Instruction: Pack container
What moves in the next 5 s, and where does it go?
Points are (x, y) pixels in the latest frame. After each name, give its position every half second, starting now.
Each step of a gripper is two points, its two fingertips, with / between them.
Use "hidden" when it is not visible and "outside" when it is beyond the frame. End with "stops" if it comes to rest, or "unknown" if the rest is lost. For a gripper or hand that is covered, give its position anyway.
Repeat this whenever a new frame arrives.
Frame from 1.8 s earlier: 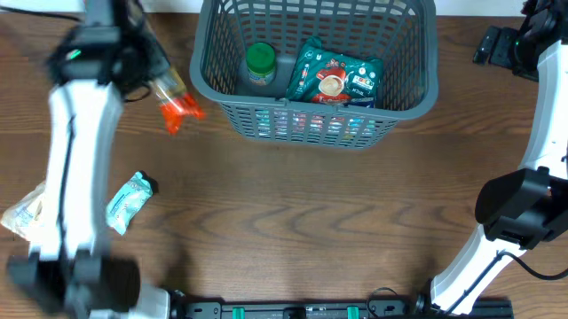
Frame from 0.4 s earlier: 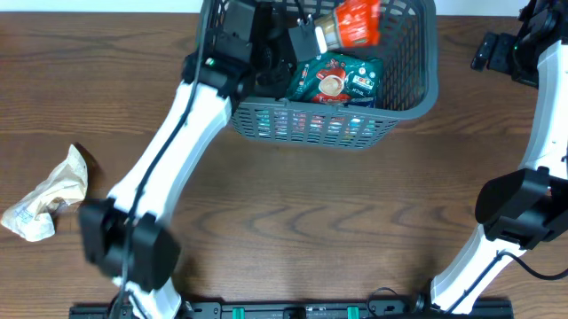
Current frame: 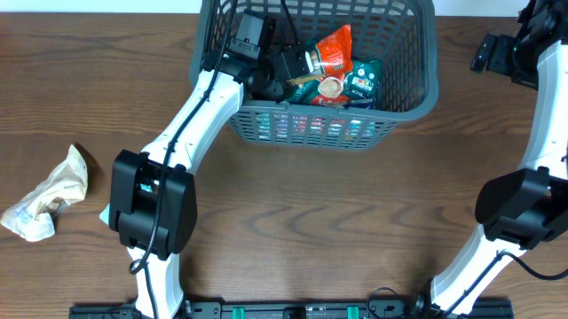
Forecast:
small light teal packet: (129, 202) (129, 202) (129, 202) (129, 202) (129, 202) (129, 202) (129, 203) (136, 199) (146, 145) (179, 44) (275, 36)
left gripper: (280, 60)/(286, 87) (244, 52)/(251, 88) (207, 45)/(217, 90) (173, 92)/(195, 123) (140, 159)/(177, 167) (125, 176)/(159, 198) (121, 187)/(154, 207) (128, 188)/(154, 201) (138, 136)/(155, 149) (177, 35)/(184, 58) (269, 30)/(279, 48)

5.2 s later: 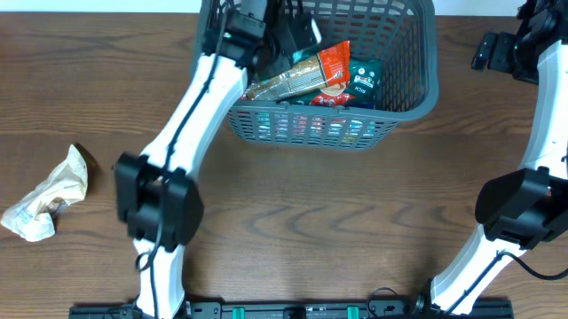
small light teal packet: (284, 58) (275, 69) stops
left gripper: (280, 51)/(291, 67) (270, 39)/(291, 57) (173, 29)/(196, 48) (74, 85)/(99, 103) (38, 146)/(69, 157) (23, 169)/(56, 171) (17, 176)/(49, 177) (30, 177)/(60, 187) (43, 179)/(70, 195) (46, 178)/(73, 193) (45, 169)/(72, 182)

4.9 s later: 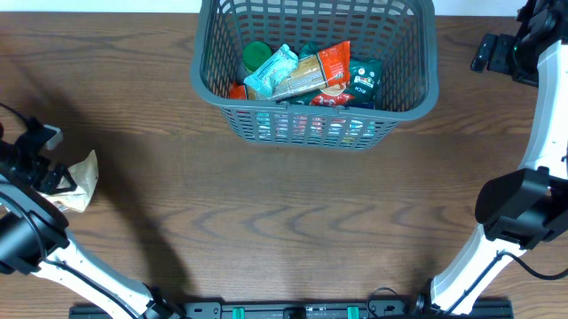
cream paper pouch: (56, 193) (56, 193) (56, 193) (56, 193) (59, 187) (70, 171) (91, 144) (113, 87) (210, 45) (275, 37) (284, 50)
left gripper: (48, 174)/(75, 188) (39, 169)/(69, 182) (30, 180)/(61, 195) (30, 190)/(58, 207) (44, 188)/(66, 205) (68, 172)/(83, 186) (97, 138)/(107, 152) (120, 84)/(130, 98) (205, 46)/(214, 63) (265, 35)/(274, 52) (246, 29)/(257, 53)
right gripper: (474, 70)/(488, 36) (471, 74)/(485, 41) (469, 79)/(482, 46) (467, 82)/(481, 49) (467, 84)/(480, 51) (466, 86)/(479, 52) (469, 81)/(480, 48) (469, 80)/(480, 46) (470, 80)/(480, 46) (468, 82)/(479, 48) (474, 69)/(485, 34)

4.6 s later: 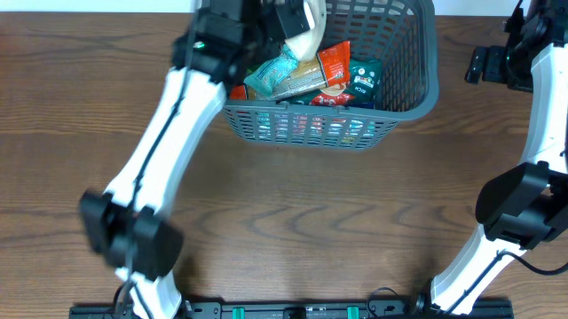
cream paper pouch: (286, 37) (284, 54) (282, 70) (280, 79) stops
left gripper: (275, 34)/(284, 51) (238, 27)/(250, 53) (202, 21)/(215, 54) (134, 30)/(165, 54) (115, 112)/(176, 121) (100, 178)/(184, 176) (102, 179)/(186, 181) (105, 181)/(188, 187) stops
right gripper: (468, 82)/(478, 49) (476, 66)/(487, 31) (484, 49)/(495, 13) (488, 50)/(503, 17) (458, 113)/(498, 95) (433, 169)/(492, 162) (427, 191)/(483, 183) (422, 214)/(475, 204) (409, 200)/(469, 189) (397, 185)/(463, 174) (393, 185)/(456, 179)

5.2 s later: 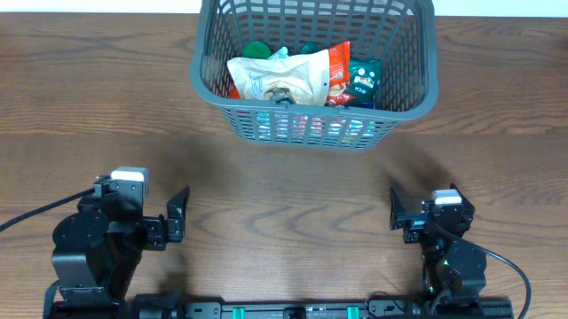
left gripper: (105, 181)/(188, 187) (108, 187)/(187, 192) (110, 193)/(187, 197) (118, 189)/(189, 193) (139, 176)/(201, 179) (142, 175)/(203, 180) (148, 175)/(209, 183) (153, 176)/(211, 184) (152, 176)/(212, 185) (151, 176)/(211, 184) (146, 174)/(209, 182)

